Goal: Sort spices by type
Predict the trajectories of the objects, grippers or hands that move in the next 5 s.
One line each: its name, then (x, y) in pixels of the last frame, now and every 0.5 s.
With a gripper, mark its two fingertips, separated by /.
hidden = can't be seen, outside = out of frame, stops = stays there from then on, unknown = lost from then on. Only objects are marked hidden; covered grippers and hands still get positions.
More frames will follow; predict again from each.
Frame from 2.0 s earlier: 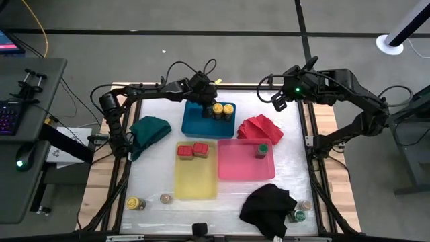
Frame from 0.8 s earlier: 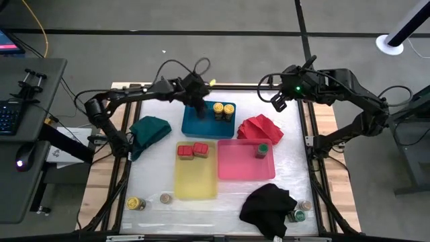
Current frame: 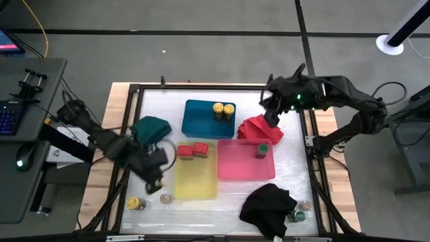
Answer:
yellow-capped spice jar: (136, 204) (136, 204) (136, 204) (136, 204) (136, 204) (147, 189) (165, 168) (180, 149) (195, 130) (207, 115) (207, 114)
robot's left gripper: (162, 174)/(163, 176) (141, 192)/(139, 208) (130, 189)/(130, 205) (132, 194)/(134, 210) (134, 195)/(135, 211) (136, 197)/(136, 207) (166, 154)/(168, 163) (194, 107)/(199, 113) (203, 106)/(207, 113) stops
robot's right gripper: (260, 103)/(260, 103) (237, 146)/(241, 142) (230, 177)/(238, 164) (230, 179)/(237, 166) (230, 179)/(237, 165) (232, 178)/(240, 164) (246, 146)/(257, 136) (247, 125)/(258, 114) (250, 116)/(259, 103) (249, 113)/(260, 102) (249, 109)/(261, 99)

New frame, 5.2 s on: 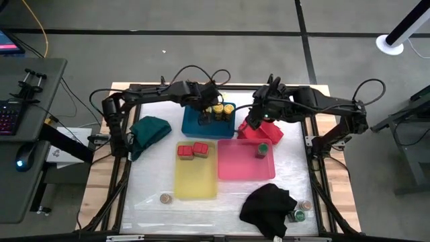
green-capped spice jar: (296, 216) (296, 216) (296, 216) (296, 216) (296, 216) (296, 216) (296, 216) (296, 216) (296, 220) hidden (269, 159)
robot's left gripper: (205, 102)/(208, 113) (201, 94)/(206, 105) (195, 94)/(201, 102) stops
robot's right gripper: (250, 109)/(261, 98) (253, 126)/(261, 114) (280, 190)/(291, 180) (292, 221)/(307, 216) (292, 218)/(306, 213) (291, 220)/(304, 215) (293, 220)/(303, 216) (293, 220)/(302, 216) (293, 228)/(301, 223) (269, 203)/(275, 197) (267, 163)/(275, 158)

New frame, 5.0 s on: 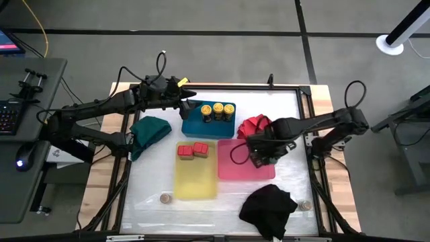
robot's right gripper: (266, 162)/(274, 158) (262, 166)/(270, 162) (261, 163)/(270, 158) (262, 160)/(271, 155) (260, 160)/(270, 155) (259, 155)/(269, 153) (259, 156)/(269, 153) (258, 156)/(269, 153) (260, 155)/(273, 151) (262, 155)/(274, 150) (263, 161)/(273, 153)

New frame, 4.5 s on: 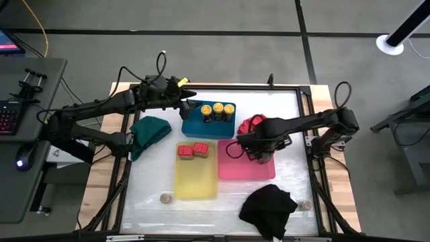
robot's right gripper: (262, 155)/(274, 150) (263, 161)/(273, 153) (274, 161)/(284, 153) (281, 154)/(281, 153) (273, 154)/(273, 154) (270, 159)/(270, 159) (282, 191)/(282, 191) (302, 209)/(305, 207) (300, 208)/(311, 199) (299, 211)/(310, 203) (301, 215)/(311, 206)

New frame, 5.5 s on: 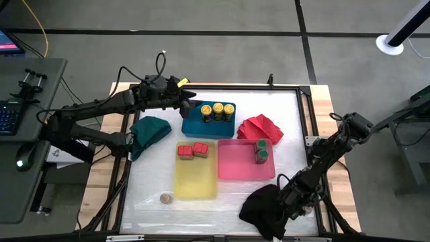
robot's left gripper: (196, 94)/(202, 102) (191, 90)/(195, 99) (187, 109)/(189, 120) (190, 112)/(193, 123) (191, 112)/(194, 123) (191, 112)/(194, 123) (190, 115)/(192, 127) (192, 126)/(193, 138) (204, 153)/(206, 164) (202, 153)/(202, 165) (190, 147)/(190, 160)
robot's right gripper: (304, 215)/(310, 209) (277, 202)/(282, 196) (247, 173)/(251, 168) (246, 170)/(249, 164) (246, 170)/(249, 164) (245, 171)/(249, 165) (247, 181)/(252, 176) (287, 213)/(293, 207) (311, 221)/(316, 214) (308, 219)/(313, 213) (304, 219)/(311, 214)

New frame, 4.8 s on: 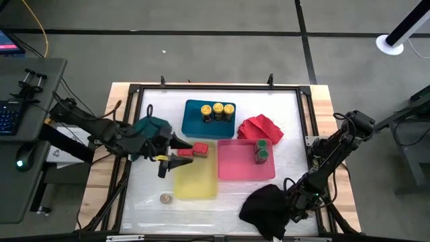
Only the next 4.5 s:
robot's left gripper: (193, 148)/(193, 160) (188, 150)/(188, 164) (187, 150)/(187, 164) (187, 150)/(187, 164) (186, 150)/(186, 163) (185, 150)/(186, 163) (177, 161)/(177, 175) (166, 161)/(168, 174) stops
robot's right gripper: (306, 219)/(313, 213) (303, 219)/(311, 214) (301, 224)/(308, 218) (301, 223)/(308, 218) (298, 222)/(306, 217) (296, 224)/(303, 219) (275, 238)/(281, 234) (229, 214)/(233, 207) (230, 212)/(234, 203) (227, 214)/(231, 206)

